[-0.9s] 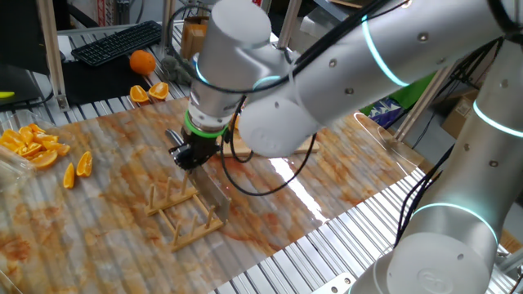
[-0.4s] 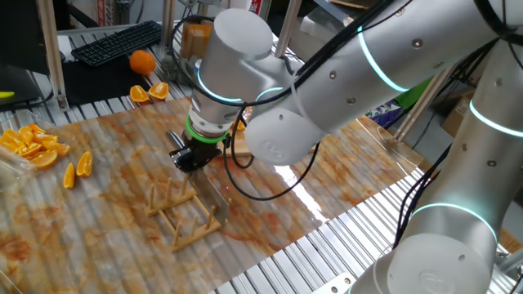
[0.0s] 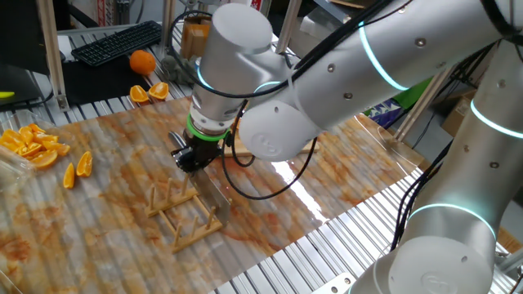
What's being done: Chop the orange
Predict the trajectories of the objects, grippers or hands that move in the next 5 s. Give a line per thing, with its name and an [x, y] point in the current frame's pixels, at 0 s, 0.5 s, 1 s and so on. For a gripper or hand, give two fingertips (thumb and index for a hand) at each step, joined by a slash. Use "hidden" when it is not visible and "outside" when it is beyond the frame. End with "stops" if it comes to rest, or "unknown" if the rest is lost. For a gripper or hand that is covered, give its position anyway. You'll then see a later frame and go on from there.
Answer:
steel cleaver: [204, 184] [210, 188] [209, 191] [210, 193] [210, 197] [202, 203] [206, 201] stops
gripper: [190, 174]/[190, 174] [194, 178]/[195, 178] [193, 182]/[193, 182] [194, 184]/[194, 184] [193, 189]/[193, 189] [190, 192]/[190, 192] [190, 184]/[193, 184] [185, 180]/[200, 177] [177, 178]/[209, 172] [178, 166]/[214, 162] [187, 155]/[217, 152]

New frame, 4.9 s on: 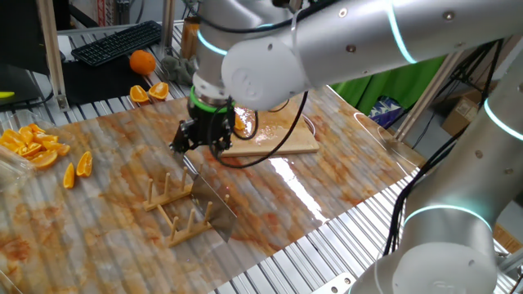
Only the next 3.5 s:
human hand: outside outside outside outside [87, 24]/[97, 24] [100, 23]/[111, 24] [122, 21]/[134, 22] [135, 20]/[148, 21]
gripper: [183, 158]/[214, 156] [193, 149]/[220, 146] [206, 139]/[223, 137] [213, 134]/[218, 134] [215, 132]/[215, 132] stops

